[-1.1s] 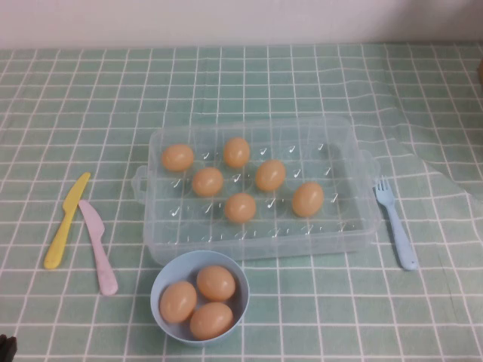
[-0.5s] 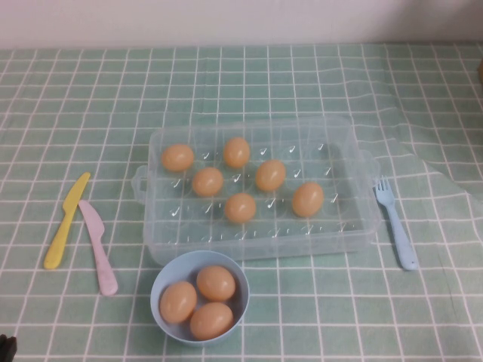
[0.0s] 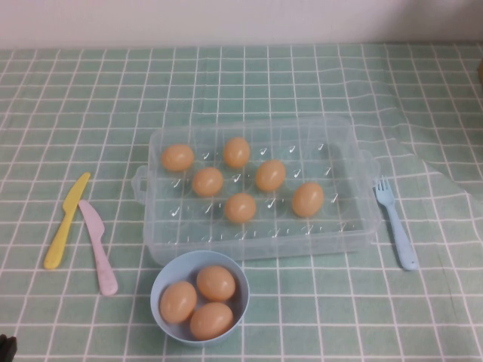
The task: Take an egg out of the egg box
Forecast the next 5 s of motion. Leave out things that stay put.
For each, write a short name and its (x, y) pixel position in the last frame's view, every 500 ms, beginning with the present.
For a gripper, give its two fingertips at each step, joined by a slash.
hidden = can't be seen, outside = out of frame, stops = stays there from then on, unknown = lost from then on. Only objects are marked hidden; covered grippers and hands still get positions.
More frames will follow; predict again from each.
brown egg: (308, 199) (308, 199) (308, 199) (308, 199) (308, 199) (308, 199) (308, 199) (308, 199) (309, 198) (301, 200) (287, 205)
robot's right gripper: outside outside outside outside (357, 252)/(357, 252) (292, 189)/(316, 185) (294, 188)/(331, 186) (292, 195)/(327, 194) (295, 202)/(324, 200) (298, 184)/(324, 181) (232, 257)/(258, 241)

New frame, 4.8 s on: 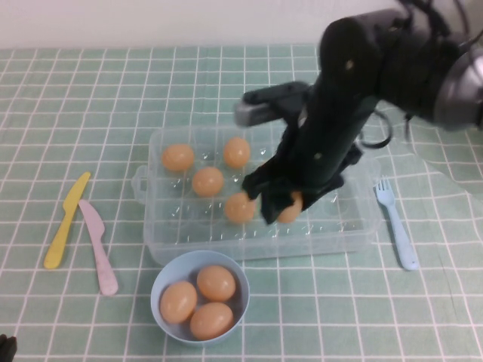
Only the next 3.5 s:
brown egg: (287, 205) hidden hidden (198, 287) stops
robot's right gripper: (270, 213)/(298, 204) (189, 311)/(209, 289) (187, 309)/(209, 282) (207, 277)/(227, 255) (307, 291)/(307, 290) (406, 359)/(406, 359) (419, 304)/(419, 304) outside

